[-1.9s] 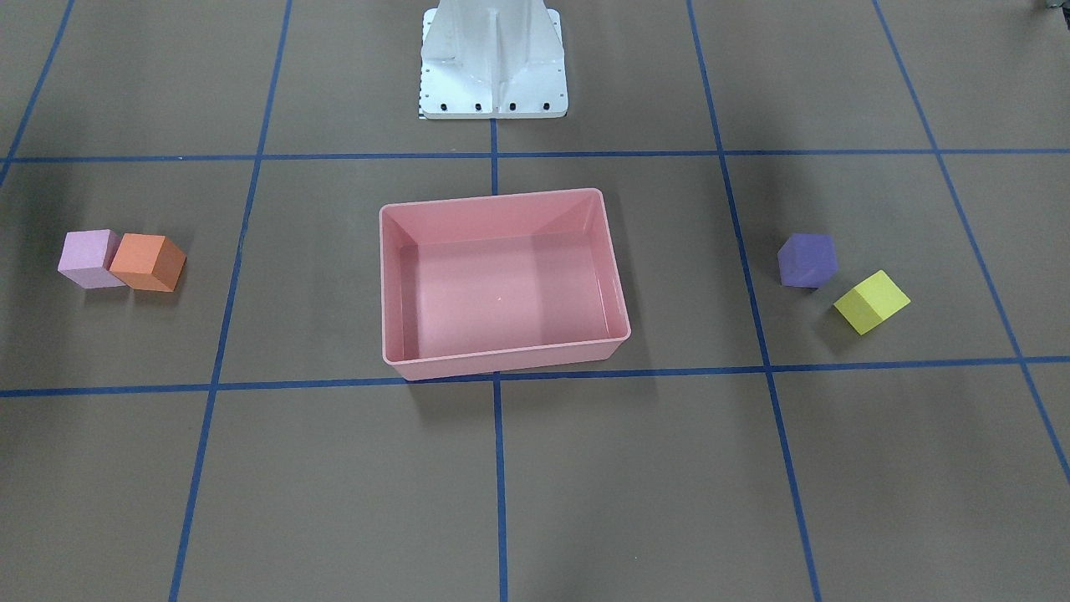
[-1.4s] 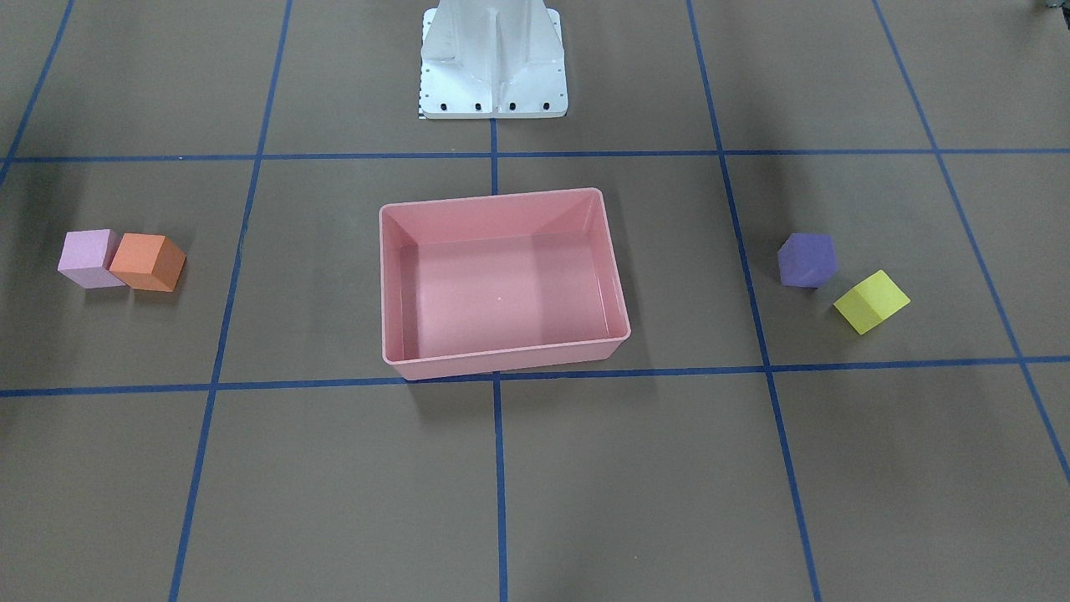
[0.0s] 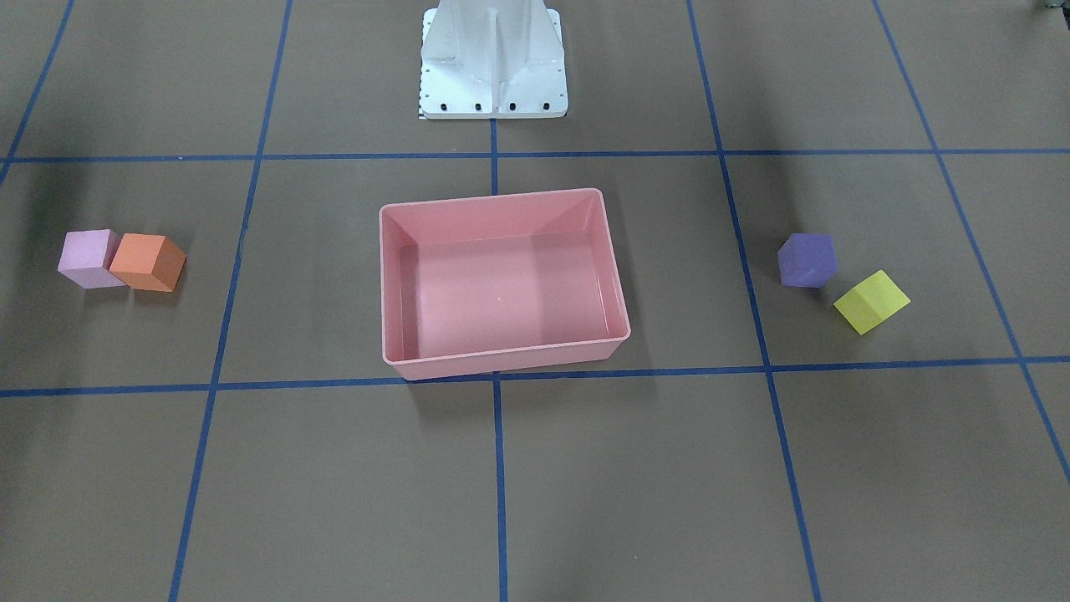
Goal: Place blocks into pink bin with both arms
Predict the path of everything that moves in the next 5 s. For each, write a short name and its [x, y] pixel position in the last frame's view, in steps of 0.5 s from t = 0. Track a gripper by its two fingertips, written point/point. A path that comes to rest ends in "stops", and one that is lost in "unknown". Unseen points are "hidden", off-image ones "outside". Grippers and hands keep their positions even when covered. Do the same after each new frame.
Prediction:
orange block: [149, 263] [149, 263] [149, 263] [149, 263] [149, 263] [165, 271] [184, 282] [238, 284] [343, 274] [429, 267] [439, 274]
robot's left gripper: outside outside outside outside outside outside outside outside/[1057, 228] [996, 261]/[942, 254] [937, 254]/[887, 249] [892, 255]/[842, 251]
robot's right gripper: outside [95, 250]/[37, 295] [132, 242]/[84, 289] [156, 234]/[116, 281] [166, 232]/[130, 279] [169, 235]/[139, 276] [183, 258]/[155, 290] [256, 280]/[218, 309] [380, 274]/[338, 296] [472, 254]/[430, 269] [465, 260]/[425, 272]

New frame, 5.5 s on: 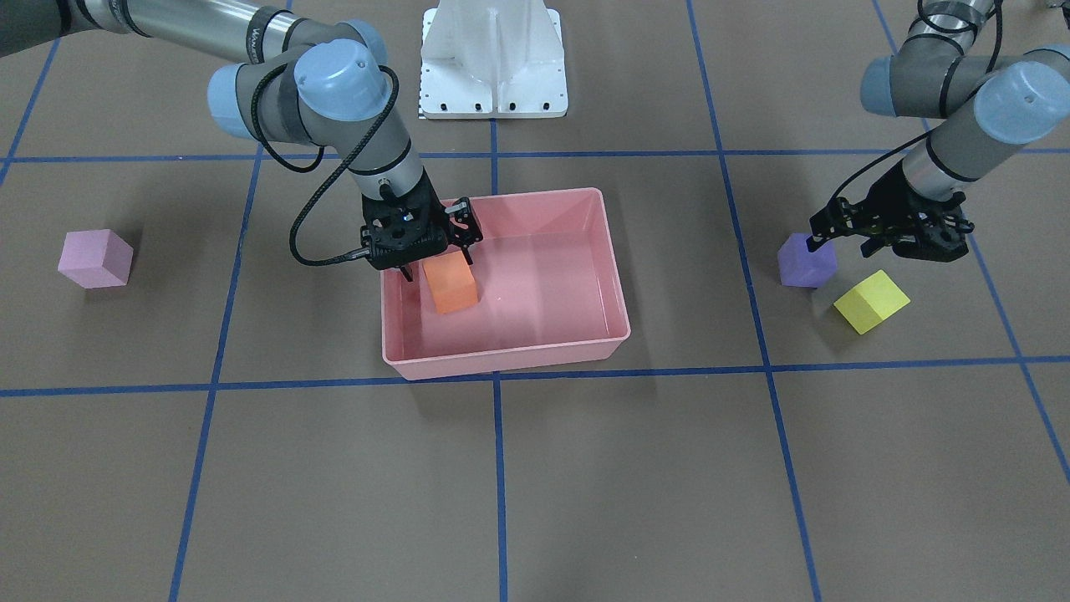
purple block: [806, 259] [806, 259] [806, 259] [800, 258] [777, 255] [671, 234] [575, 229] [543, 253] [512, 276] stops
robot's left gripper: [861, 254]/[811, 248] [840, 250]/[790, 243] [825, 255]/[775, 249] [816, 258]/[782, 255] [774, 246]/[739, 244] [651, 209]/[616, 211] [565, 223]/[530, 228] [552, 251]/[506, 258] [542, 247]/[484, 254] [543, 249]/[483, 256] [616, 266]/[550, 272]
robot's right gripper: [464, 265]/[414, 279] [462, 267]/[402, 284] [430, 264]/[368, 282] [389, 265]/[325, 283] [292, 270]/[225, 287] [156, 267]/[83, 278] [84, 257]/[14, 258] [90, 258]/[26, 253] [102, 255]/[39, 250] [121, 252]/[59, 248] [123, 252]/[64, 250]

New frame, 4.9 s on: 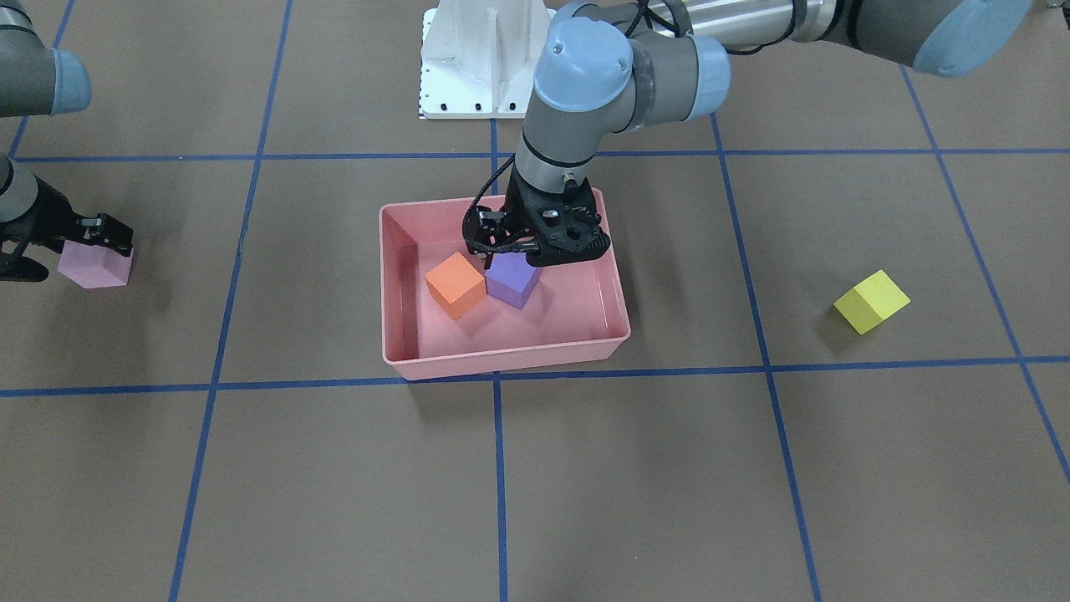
light pink block: [95, 259] [109, 266] [152, 272] [251, 270] [353, 252] [430, 252] [457, 286] [484, 320] [490, 334] stops
yellow block: [871, 301] [871, 301] [871, 301] [871, 301] [871, 301] [871, 301] [871, 301] [871, 301] [863, 303] [801, 289] [688, 257]
robot's left gripper: [596, 264]/[530, 271] [821, 285]/[751, 284] [947, 328]/[876, 320] [966, 346]/[901, 332] [941, 310]/[887, 312] [925, 296]/[882, 314] [913, 292]/[872, 313] [896, 289]/[855, 308] [888, 291]/[853, 308] [848, 291]/[824, 301] [709, 248]/[682, 260]
robot's right gripper: [123, 252]/[63, 250] [121, 253]/[82, 253] [158, 273]/[119, 276] [300, 253]/[258, 254] [427, 225]/[387, 226] [450, 240]/[411, 242] [462, 263]/[425, 265] [476, 259]/[415, 263] [391, 256]/[325, 260] [207, 251]/[138, 255] [94, 259]/[20, 265]

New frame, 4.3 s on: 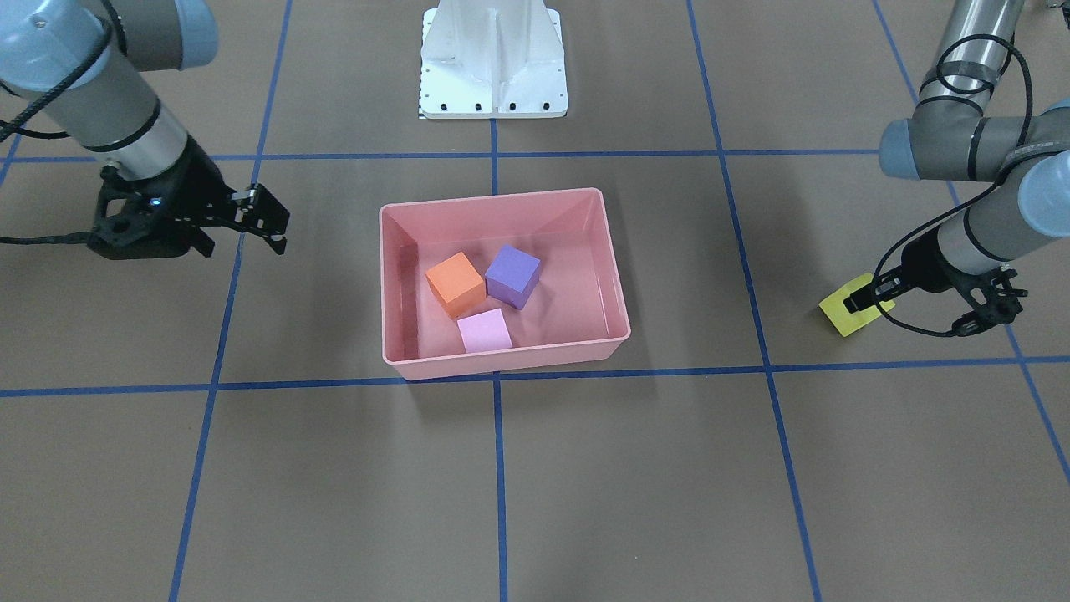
yellow block: [856, 304] [743, 273] [630, 241] [568, 224] [559, 232] [553, 244] stops
robot's left gripper: [873, 295]/[847, 306] [799, 276]/[774, 287] [628, 222]/[598, 233] [582, 208]/[553, 217] [604, 203]/[550, 217] [723, 190]/[664, 190] [920, 224]/[854, 215] [1036, 249]/[968, 238] outside/[1031, 254] outside/[1033, 244] outside/[1035, 243]
robot's right gripper: [291, 252]/[225, 255] [134, 254]/[62, 259] [77, 265]/[2, 271] [68, 270]/outside [73, 269]/outside [37, 272]/outside outside outside outside stops

